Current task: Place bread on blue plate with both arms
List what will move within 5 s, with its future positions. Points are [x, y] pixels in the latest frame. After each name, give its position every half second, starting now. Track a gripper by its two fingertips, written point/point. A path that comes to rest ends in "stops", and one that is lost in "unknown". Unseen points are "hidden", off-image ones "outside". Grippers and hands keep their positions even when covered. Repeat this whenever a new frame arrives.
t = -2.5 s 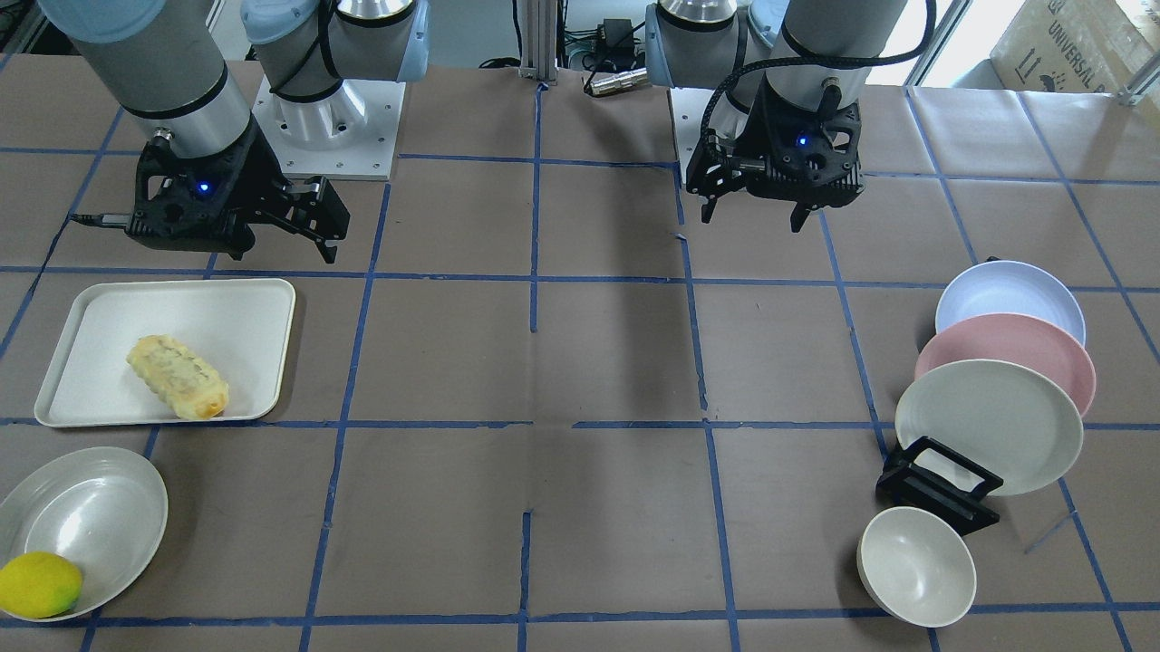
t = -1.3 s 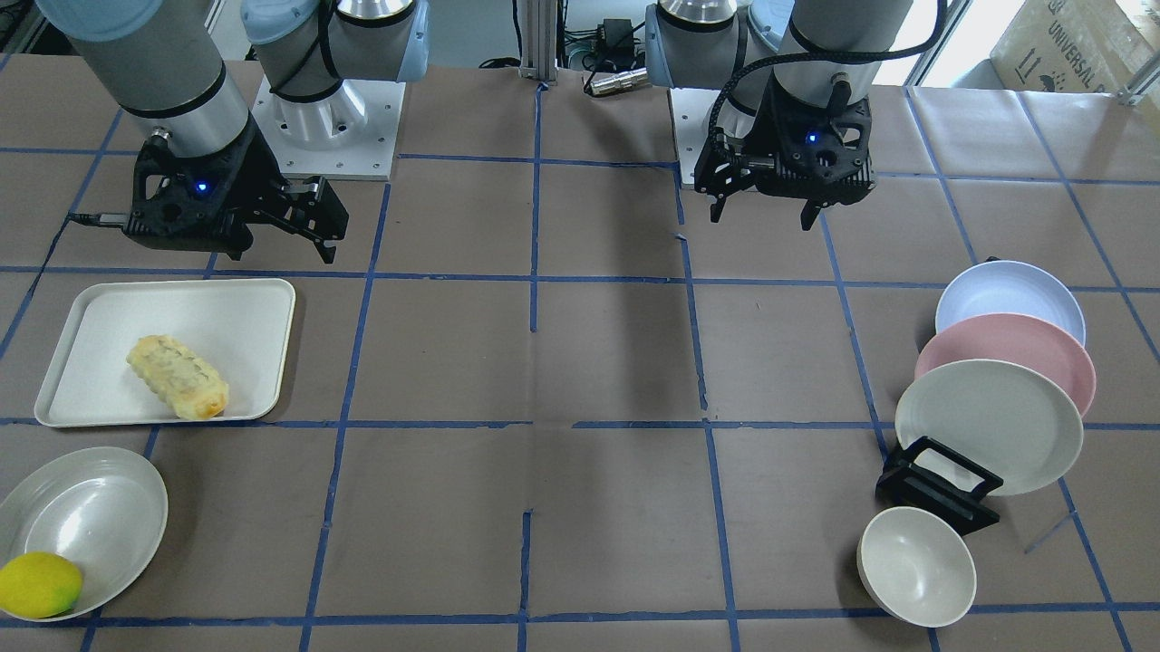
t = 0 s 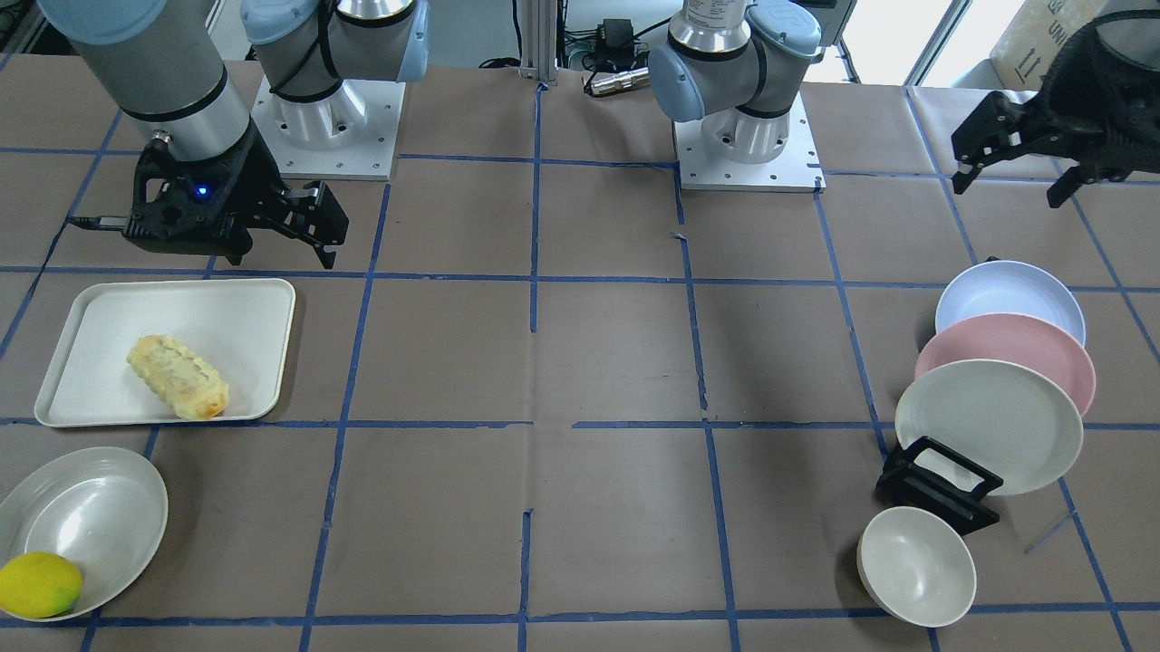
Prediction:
blue plate: [1010, 317] [1010, 317] [1010, 317] [1010, 317] [1010, 317] [1010, 317] [1010, 317] [1010, 315] [1013, 309] [1016, 302] [1034, 263]
robot's left gripper: [1049, 202]/[962, 189] [1120, 226]/[1042, 207] outside/[1103, 243] outside/[1140, 277] [1147, 321]/[1103, 297] [1115, 340]/[1076, 317] [1090, 346]/[1056, 325] [1076, 343]/[1056, 331] [1071, 339]/[1061, 333] [1077, 333]/[1074, 331] [1095, 323]/[1093, 322]

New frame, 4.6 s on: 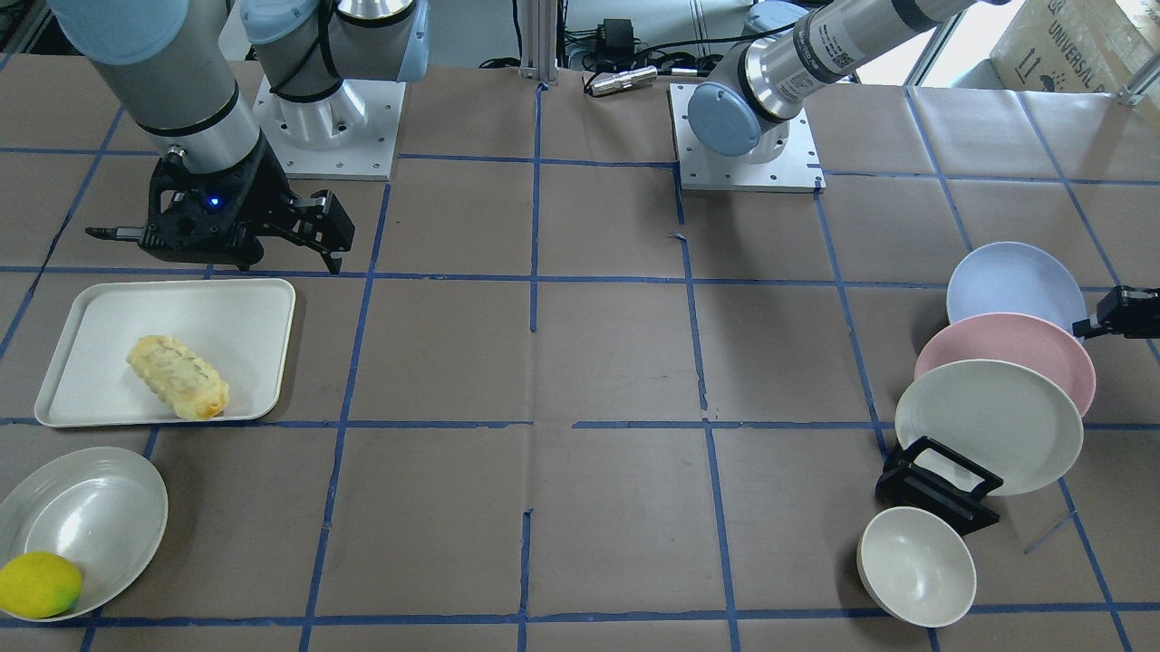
blue plate: [1017, 301] [1040, 251] [1062, 202] [1056, 179] [934, 261] [813, 343] [722, 379] [644, 392] [567, 406] [536, 411] [536, 411]
robot's left gripper: [1077, 332]/[1076, 331] [1104, 317]/[1102, 316] [1158, 250]/[1157, 249] outside/[1157, 176] [1058, 235]/[1054, 234] [918, 329]/[915, 329] [749, 414]/[746, 414] [638, 434]/[635, 434] [610, 416]/[607, 415] [626, 416]/[594, 414] [721, 392]/[648, 392]

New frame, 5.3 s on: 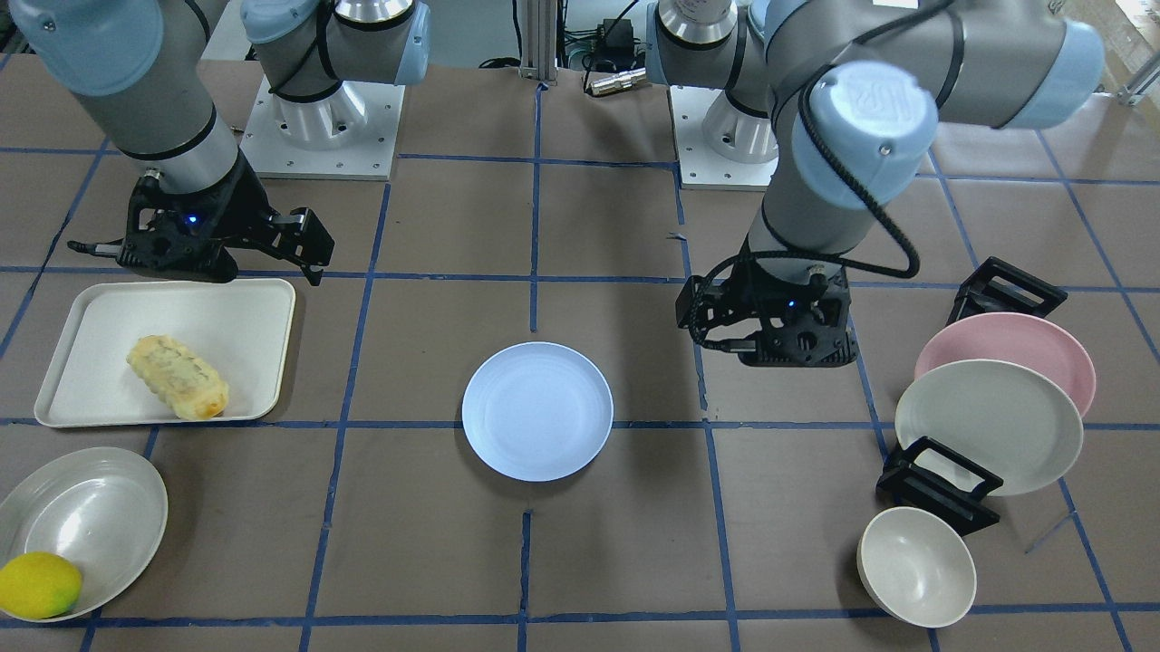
yellow bread loaf: [178, 377] [178, 377] [178, 377] [178, 377] [178, 377] [178, 377] [169, 375] [165, 351] [263, 369] [361, 387] [463, 415]
robot's left gripper: [780, 340]/[699, 339] [793, 273]/[710, 265] [787, 264]/[706, 255] [784, 268]/[703, 259] stops
robot's right gripper: [316, 279]/[236, 273] [283, 281]/[205, 272] [227, 304]/[150, 296] [202, 338]/[122, 351] [201, 354]/[129, 382] [191, 363]/[133, 389] [166, 373]/[148, 381] [155, 339]/[148, 341] [250, 341]/[243, 343] [362, 367]/[355, 369] [463, 401]/[456, 401]

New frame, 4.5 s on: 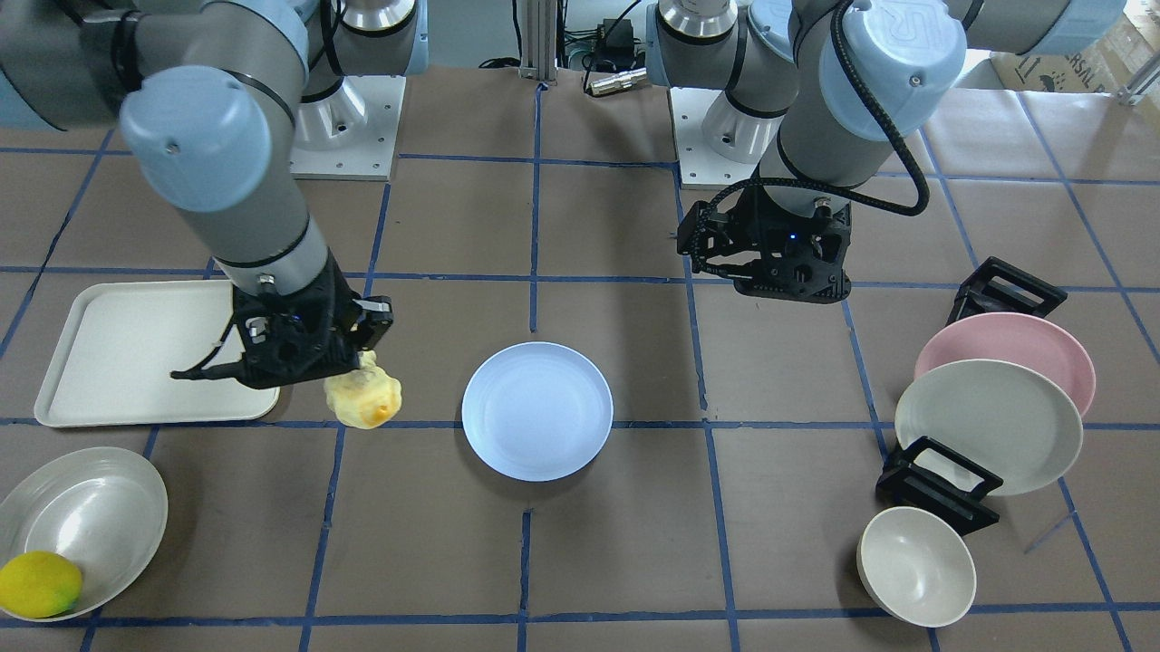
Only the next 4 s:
yellow bread loaf: [357, 386] [459, 414] [507, 423] stops
robot's right gripper: [356, 366]/[349, 367] [460, 400]/[453, 401] [510, 405]/[502, 406] [523, 398]/[511, 400] [528, 391]/[489, 395] [474, 384]/[391, 389] [326, 337]/[229, 342] [315, 288]/[220, 291] [317, 281]/[224, 281]

